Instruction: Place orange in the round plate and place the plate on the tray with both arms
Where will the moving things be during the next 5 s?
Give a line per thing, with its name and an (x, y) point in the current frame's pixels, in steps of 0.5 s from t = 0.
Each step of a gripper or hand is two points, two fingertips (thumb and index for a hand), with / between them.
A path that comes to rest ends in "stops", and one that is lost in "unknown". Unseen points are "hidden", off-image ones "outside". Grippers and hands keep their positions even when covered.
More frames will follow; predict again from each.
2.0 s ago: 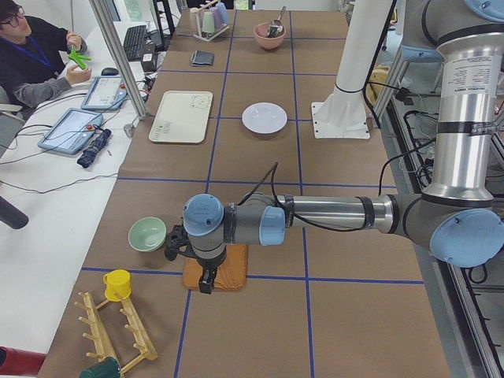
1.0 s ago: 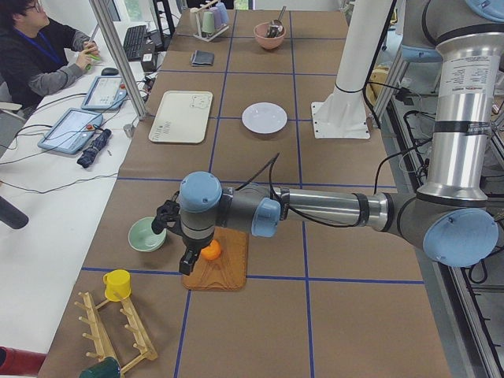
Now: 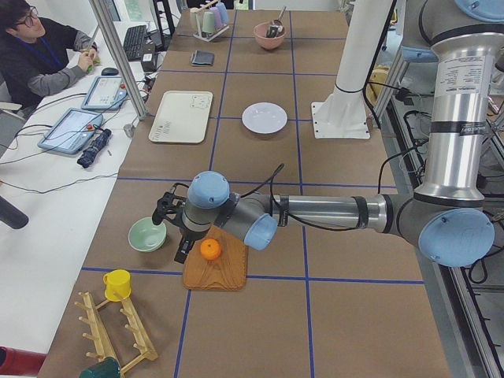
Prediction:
orange: (210, 250) (210, 250) (211, 250) (212, 250) (213, 240) (213, 202) (213, 163) (222, 136) (245, 127) (268, 118) (272, 116)
robot's left gripper: (183, 259)/(194, 233) (199, 256)/(207, 233) (203, 255)/(211, 233) (202, 257)/(210, 236) (205, 258)/(211, 242) (201, 238)/(208, 223) (190, 182)/(194, 168) (217, 136)/(218, 125) (253, 124)/(253, 114) (268, 123)/(267, 113) (268, 120)/(268, 108)

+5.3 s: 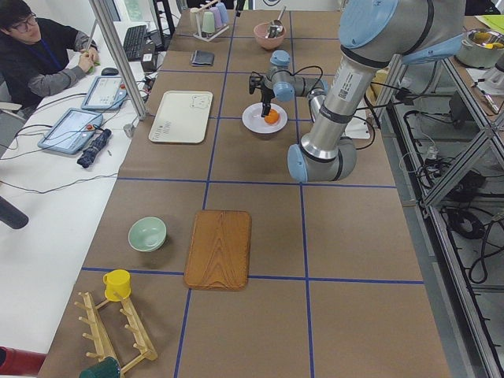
robot's left gripper: (263, 117)/(262, 104) (231, 130)/(235, 116) (184, 170)/(196, 155) (153, 248)/(169, 224) (158, 287)/(169, 256) (165, 296)/(175, 264) (167, 298)/(177, 266) (170, 300)/(179, 267) (171, 301)/(180, 268) stops
robot's right gripper: (236, 19)/(235, 14) (236, 23)/(235, 20) (233, 34)/(236, 33) (235, 57)/(241, 57) (251, 78)/(258, 79) (268, 101)/(275, 101) (274, 108)/(279, 108) (271, 108)/(275, 107) (270, 110)/(273, 110) stops

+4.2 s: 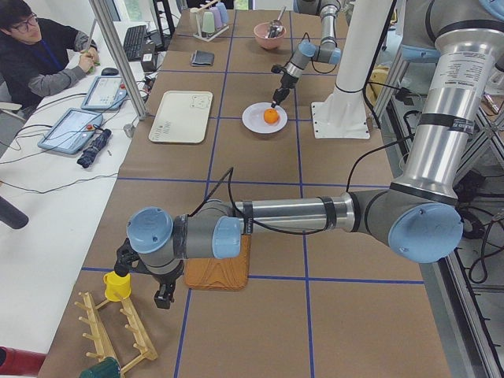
orange: (271, 116) (270, 115) (269, 115) (266, 114) (256, 115) (246, 112) (234, 105) (204, 104) (174, 107) (174, 113) (177, 116)
round white plate: (265, 118) (264, 118) (262, 118) (261, 117) (258, 112) (252, 106) (239, 97) (209, 96) (180, 99) (180, 106) (181, 111)
robot's left gripper: (172, 301)/(181, 269) (174, 303)/(182, 270) (174, 303)/(182, 270) (174, 303)/(183, 270) (178, 303)/(186, 271) (178, 303)/(186, 270) (178, 303)/(186, 270) (178, 302)/(186, 269) (180, 300)/(188, 268) (180, 296)/(189, 264) (181, 296)/(189, 264)
robot's right gripper: (270, 111)/(273, 111) (270, 113)/(272, 112) (270, 112)/(272, 112) (267, 108)/(269, 108) (265, 101)/(266, 101) (255, 91)/(256, 91) (240, 81)/(241, 82) (210, 80)/(210, 80) (184, 86)/(185, 87) (180, 94)/(181, 94) (188, 94)/(193, 95)

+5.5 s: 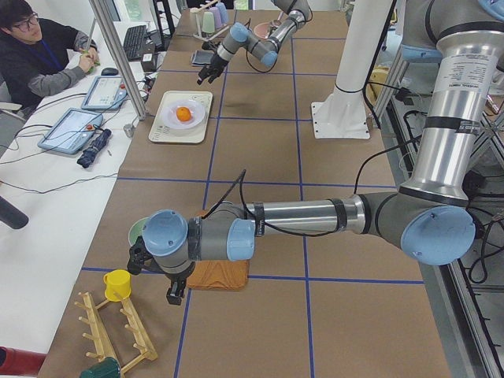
green-handled stick: (91, 40) (89, 39) (87, 37) (83, 35) (76, 32) (66, 35) (56, 38) (47, 41) (49, 40) stops
hand on the left: (88, 52)/(94, 56) (87, 51)/(94, 54) (86, 50)/(93, 52) (83, 48)/(90, 51) (77, 45)/(84, 50) (66, 49)/(73, 54) (54, 53)/(62, 58) (44, 57)/(53, 62) (53, 57)/(61, 63) (61, 57)/(68, 63) (64, 55)/(70, 60)
hand on the right: (91, 54)/(96, 61) (90, 53)/(96, 60) (89, 52)/(95, 58) (88, 51)/(95, 57) (87, 49)/(94, 54) (80, 49)/(87, 54) (72, 49)/(80, 54) (64, 49)/(72, 52) (55, 37)/(57, 39) (47, 26)/(43, 25) (44, 22)/(38, 13)
robot's left gripper: (181, 296)/(189, 264) (184, 294)/(192, 262) (190, 281)/(201, 251) (209, 278)/(220, 249) (213, 279)/(223, 250) (218, 285)/(228, 256) stops
robot's right gripper: (196, 87)/(206, 87) (199, 72)/(205, 66) (211, 38)/(211, 30) (232, 12)/(230, 4) (245, 8)/outside (246, 8)/outside (247, 8)/(245, 1) stops

